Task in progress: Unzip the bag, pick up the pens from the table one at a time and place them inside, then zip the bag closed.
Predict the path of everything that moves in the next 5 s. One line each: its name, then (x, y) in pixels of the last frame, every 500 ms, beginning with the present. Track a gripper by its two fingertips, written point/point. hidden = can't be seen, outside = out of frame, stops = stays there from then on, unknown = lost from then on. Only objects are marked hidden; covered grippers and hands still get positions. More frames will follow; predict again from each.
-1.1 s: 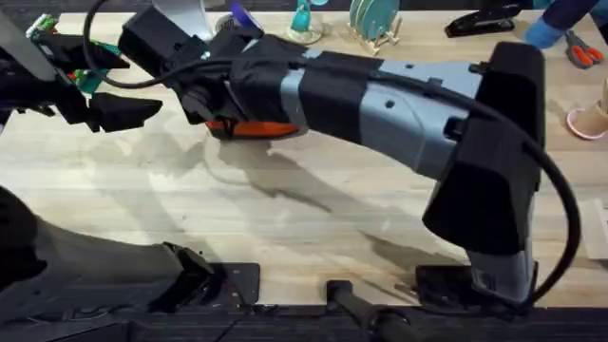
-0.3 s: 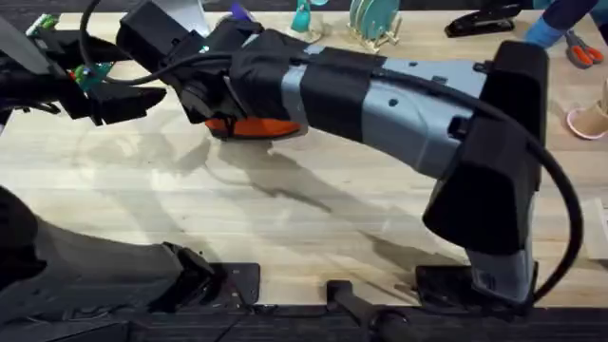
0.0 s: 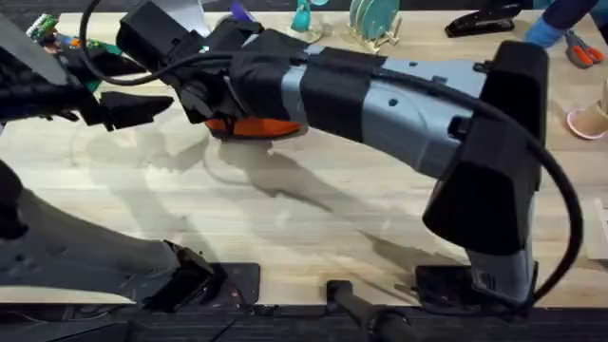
robot's left gripper: (145, 68)/(168, 93) (187, 89)/(200, 111) (208, 97)/(216, 112) (212, 104)/(212, 104) stops
robot's right gripper: (217, 96)/(217, 96) (217, 96)/(217, 96) (217, 96)/(217, 96) (217, 96)/(217, 96) (225, 100)/(225, 100) (236, 98)/(236, 98) (255, 93)/(255, 93) (263, 91)/(263, 91) (271, 91)/(271, 91) (280, 92)/(280, 92) (292, 90)/(292, 90)

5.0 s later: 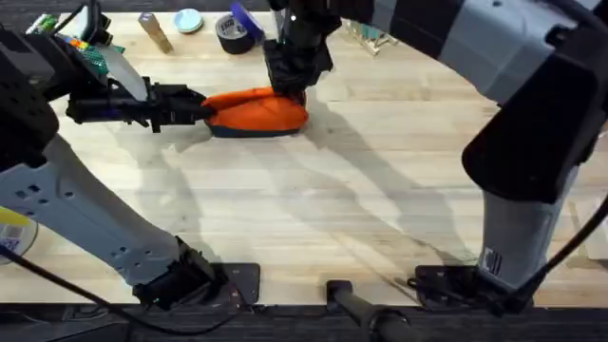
robot's left gripper: (212, 103)/(212, 103) (212, 103)/(212, 103) (212, 102)/(212, 102) (215, 102)/(215, 102) (214, 102)/(214, 102) (214, 102)/(214, 102) (214, 102)/(214, 102) (214, 102)/(214, 102) (213, 100)/(215, 104) (198, 82)/(209, 100) (177, 52)/(189, 69)
robot's right gripper: (292, 90)/(292, 90) (307, 89)/(308, 89) (317, 88)/(318, 88) (336, 86)/(336, 86) (369, 77)/(369, 77) (374, 56)/(374, 56) (341, 41)/(385, 35) (332, 24)/(391, 16) (325, 32)/(388, 20) (328, 33)/(391, 20) (340, 24)/(402, 13)

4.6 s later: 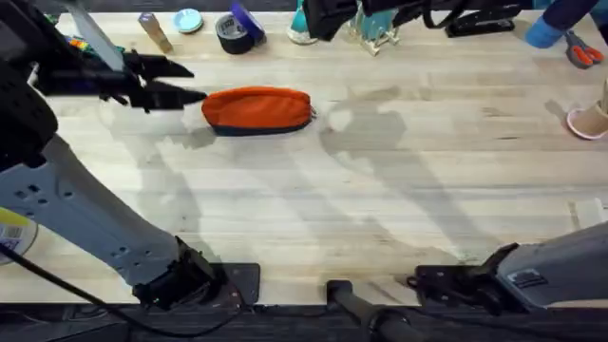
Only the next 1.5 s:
robot's left gripper: (193, 74)/(203, 90) (172, 43)/(187, 64) (172, 40)/(194, 63) (149, 51)/(189, 76)
robot's right gripper: (331, 32)/(393, 19) (341, 23)/(403, 11) stops

